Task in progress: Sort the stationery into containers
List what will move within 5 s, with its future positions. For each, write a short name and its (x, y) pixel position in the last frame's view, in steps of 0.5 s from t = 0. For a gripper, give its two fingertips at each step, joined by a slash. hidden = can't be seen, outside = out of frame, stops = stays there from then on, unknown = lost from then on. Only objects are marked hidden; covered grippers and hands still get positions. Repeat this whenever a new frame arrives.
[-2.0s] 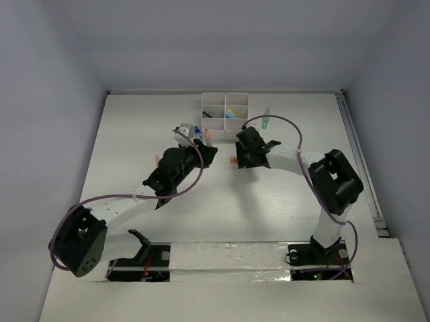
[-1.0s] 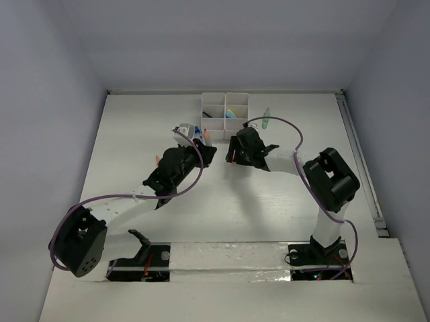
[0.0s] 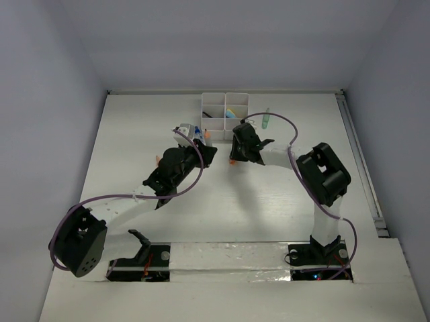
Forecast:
orange highlighter cap: (232, 160) (237, 154) (238, 131) (235, 134) (234, 136) (233, 138) (233, 139) (233, 143) (233, 148) (233, 153) (232, 157)
orange highlighter with grey barrel: (208, 138) (214, 142) (230, 152) (234, 161) (233, 163) (231, 165) (230, 166) (231, 166) (231, 167) (231, 169) (231, 173)
robot's left gripper: (213, 147)/(216, 148) (218, 149)/(221, 150) (237, 160)/(238, 162) (241, 169)/(241, 170) (240, 169)/(240, 170) (237, 174)/(238, 175) (236, 173)/(237, 173) (236, 173)/(237, 173) (237, 173)/(237, 174) (237, 174)/(237, 175) (236, 178)/(236, 178)
robot's right gripper: (232, 155)/(236, 156) (236, 146)/(240, 147) (235, 121)/(238, 121) (232, 129)/(235, 127) (233, 130)/(235, 129) (231, 133)/(233, 132) (233, 134)/(235, 133) (230, 137)/(232, 136) (231, 146)/(232, 144) (232, 149)/(233, 147) (230, 153)/(230, 152)

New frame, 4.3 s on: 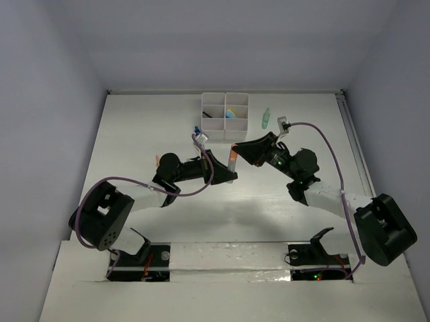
orange highlighter cap: (234, 151) (233, 155) (232, 159) (230, 164) (231, 144) (231, 124) (232, 105) (231, 106) stops
orange highlighter with grey barrel: (232, 167) (231, 171) (230, 175) (229, 179) (230, 157) (231, 134) (232, 112) stops
robot's left gripper: (237, 173)/(237, 174) (237, 176)/(237, 177) (235, 179)/(235, 180) (235, 184)/(235, 185) (232, 177)/(233, 179) (202, 151)/(216, 160) (196, 160)/(213, 162) (193, 152)/(210, 151) (195, 145)/(212, 143) (194, 143)/(207, 141) (196, 143)/(201, 142)
robot's right gripper: (232, 148)/(233, 146) (231, 151)/(231, 149) (230, 156)/(231, 154) (227, 163)/(228, 161) (227, 161)/(228, 159) (230, 127)/(232, 127) (233, 96)/(237, 95) (237, 91)/(241, 90) (237, 99)/(241, 98) (230, 100)/(245, 94) (228, 94)/(245, 87)

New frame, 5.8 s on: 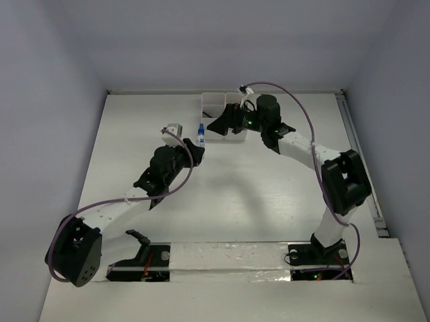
clear bottle with blue cap: (201, 137) (207, 138) (210, 132) (212, 122) (214, 117) (215, 120) stops
robot's left gripper: (197, 148)/(202, 148) (203, 150)/(209, 151) (186, 145)/(205, 147) (177, 148)/(199, 148) (177, 149)/(198, 150) (177, 149)/(199, 150) (176, 151)/(198, 151) (177, 151)/(199, 151) (178, 151)/(199, 152) (178, 151)/(199, 152) (183, 154)/(203, 156)
robot's right gripper: (207, 128)/(218, 124) (199, 139)/(203, 138) (200, 126)/(204, 125) (208, 108)/(214, 106) (211, 103)/(217, 100) (208, 107)/(221, 102) (238, 94)/(245, 93) (261, 117)/(277, 120) (260, 123)/(273, 125) (264, 125)/(268, 125) (272, 134)/(276, 134)

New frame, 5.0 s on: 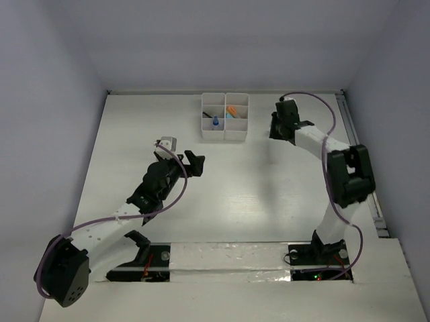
green highlighter: hidden (257, 134) (242, 148) (236, 158) (234, 160) (234, 160) (234, 162) (234, 164) (233, 165) (229, 164) (228, 168)
translucent green cap: hidden (260, 142) (247, 157) (245, 167) (243, 169) (243, 169) (243, 166) (243, 162) (241, 160) (237, 158) (236, 160)
robot's left gripper: (183, 154)/(203, 156) (201, 160)/(216, 163) (221, 163)/(237, 173) (218, 157)/(235, 168) (225, 161)/(236, 169) (230, 164)/(233, 166) (228, 165)/(231, 167) (228, 171)/(231, 173) (228, 172)/(230, 174) (225, 172)/(227, 174) (224, 176)/(226, 179)
robot's right gripper: (272, 134)/(276, 134) (258, 150)/(261, 150) (249, 165)/(251, 165) (246, 173)/(248, 173) (245, 176)/(247, 176) (245, 176)/(246, 175) (245, 174)/(247, 173) (251, 159)/(254, 158) (246, 148)/(249, 148) (243, 147)/(245, 146) (242, 151)/(242, 150)

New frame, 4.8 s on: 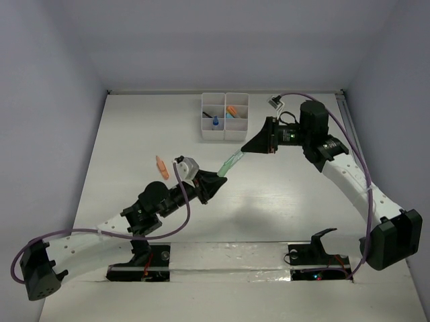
green highlighter: (228, 166) (228, 171) (230, 172) (232, 175) (241, 188) (236, 189) (232, 172) (231, 166) (232, 168) stops
translucent green cap: (236, 158) (236, 162) (236, 168) (234, 170) (238, 184) (233, 184) (229, 167) (228, 161) (229, 164) stops
robot's left gripper: (224, 175)/(226, 177) (224, 180)/(226, 183) (228, 181)/(230, 183) (231, 182)/(233, 185) (235, 192)/(236, 194) (230, 165)/(230, 166) (220, 178)/(225, 183) (232, 178)/(237, 182) (232, 172)/(237, 176) (232, 170)/(237, 173) (232, 171)/(234, 173)
robot's right gripper: (242, 149)/(242, 149) (243, 154)/(243, 153) (241, 161)/(240, 161) (235, 163)/(235, 163) (227, 172)/(228, 171) (225, 181)/(225, 181) (223, 155)/(224, 155) (222, 151)/(222, 151) (222, 156)/(223, 156) stops

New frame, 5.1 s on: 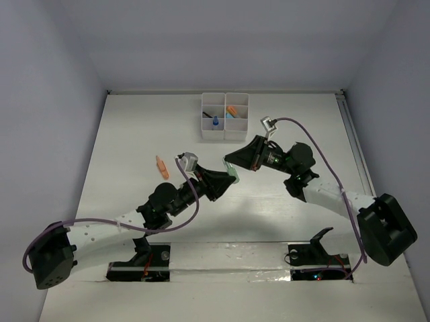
green highlighter: (232, 172) (232, 174) (233, 177) (233, 172) (234, 172) (234, 172) (235, 172) (236, 174) (236, 177) (232, 174) (235, 147)
translucent green cap: (229, 167) (230, 170) (232, 172) (232, 166) (233, 166) (233, 166) (234, 166) (237, 170) (237, 173) (234, 169) (236, 143)
robot's left gripper: (231, 173)/(234, 175) (232, 177)/(234, 179) (233, 180)/(234, 181) (233, 178)/(239, 184) (235, 180)/(238, 183) (235, 179)/(237, 182) (235, 178)/(237, 180) (233, 180)/(235, 181) (235, 182)/(236, 184) (233, 177)/(235, 178) (196, 156)/(210, 160)
robot's right gripper: (224, 160)/(224, 159) (224, 167)/(226, 164) (226, 168)/(226, 166) (227, 163)/(227, 162) (226, 162)/(227, 161) (227, 163)/(227, 163) (228, 165)/(229, 164) (232, 170)/(233, 169) (232, 175)/(233, 173) (230, 167)/(231, 166) (239, 134)/(241, 135)

